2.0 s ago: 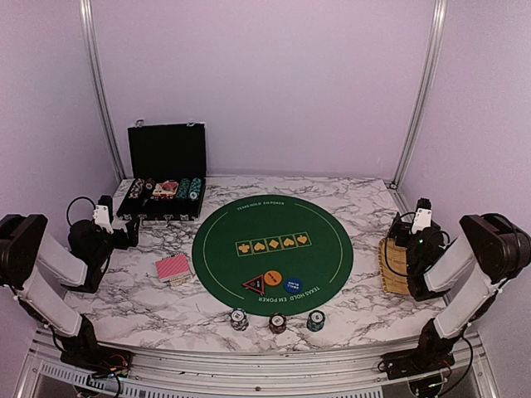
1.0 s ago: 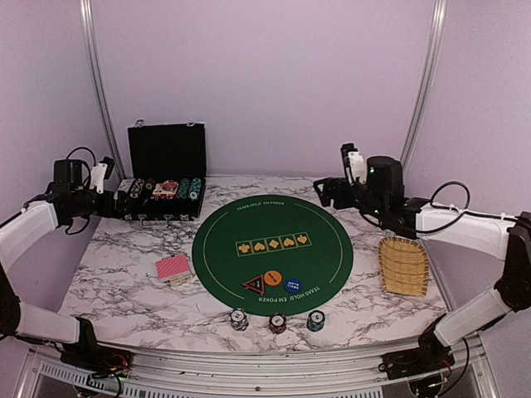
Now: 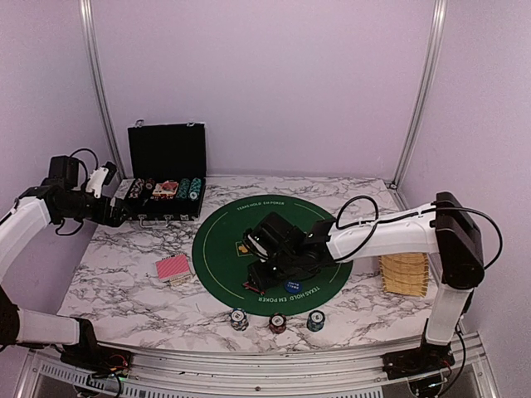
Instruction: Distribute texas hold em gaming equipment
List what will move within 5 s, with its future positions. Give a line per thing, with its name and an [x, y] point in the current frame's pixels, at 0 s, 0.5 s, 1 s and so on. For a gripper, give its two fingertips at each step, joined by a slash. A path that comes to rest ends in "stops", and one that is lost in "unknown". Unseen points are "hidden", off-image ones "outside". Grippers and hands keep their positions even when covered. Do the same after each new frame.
red and black triangular all-in marker: [255, 284] [254, 284] [253, 284] [243, 274] [227, 259] [217, 250] [212, 245] stops
robot's right gripper: [249, 281]/[264, 275] [255, 292]/[268, 286] [257, 296]/[267, 291] [249, 286]/[255, 283] [229, 269]/[235, 267] [218, 254]/[224, 252] [220, 254]/[237, 248] [259, 273]/[287, 263] [264, 280]/[287, 272] [262, 284]/[281, 276] [264, 280]/[280, 273]

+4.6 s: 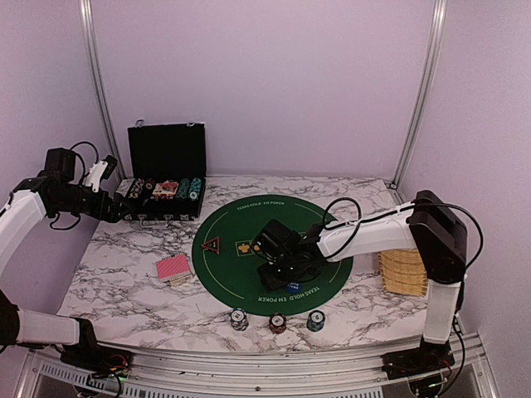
robot's right gripper: [263, 283]/[280, 275] [266, 278]/[281, 271] [266, 277]/[286, 269] [270, 279]/[284, 273] [267, 267]/[280, 263] [268, 245]/[279, 243] [264, 232]/[281, 229] [262, 250]/[285, 244] [269, 255]/[284, 252] [267, 244]/[278, 242] [266, 230]/[276, 229]

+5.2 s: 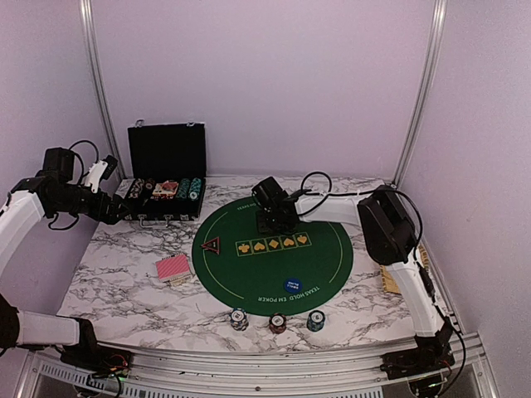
blue small blind button: [293, 285] [293, 285] [293, 285] [293, 285] [293, 285] [298, 287] [306, 289] [313, 291] stops
robot's right gripper: [265, 225]/[275, 224] [267, 221]/[281, 220] [264, 246]/[287, 237] [278, 284]/[297, 272] [279, 283]/[293, 274] [289, 284]/[300, 277] [308, 284]/[319, 277] [274, 273]/[300, 256] [227, 305]/[253, 280] [222, 322]/[246, 294] [228, 326]/[246, 304]

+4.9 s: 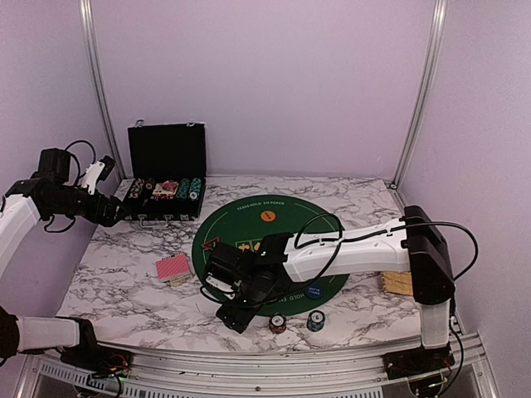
robot's right gripper: [228, 327]/[246, 304] [232, 321]/[242, 309] [228, 315]/[237, 303] [220, 267]/[231, 258] [218, 268]/[228, 261] [213, 264]/[223, 258] [210, 265]/[225, 256] [217, 252]/[236, 242] [220, 313]/[243, 288] [227, 322]/[246, 297] [230, 325]/[247, 303]

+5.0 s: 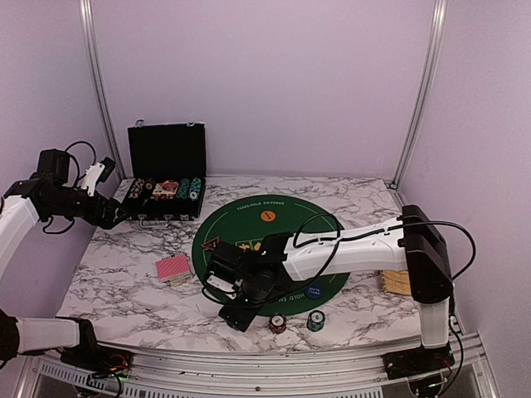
robot's right gripper: [230, 325]/[246, 304] [234, 322]/[243, 309] [230, 314]/[238, 302] [255, 240]/[266, 233] [278, 216]/[289, 212] [282, 220]/[293, 217] [284, 221]/[294, 218] [280, 216]/[297, 211] [244, 240]/[270, 223] [223, 320]/[244, 293] [227, 327]/[245, 303]

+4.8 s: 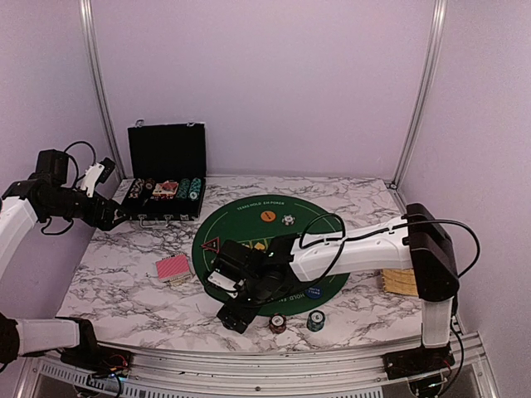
robot's right gripper: [226, 327]/[245, 301] [229, 327]/[244, 306] [232, 322]/[240, 311] [234, 322]/[242, 312] [255, 277]/[265, 269] [319, 272]/[330, 268] [322, 272]/[333, 268] [322, 276]/[335, 272] [313, 263]/[333, 255] [254, 298]/[279, 276] [260, 320]/[282, 298]

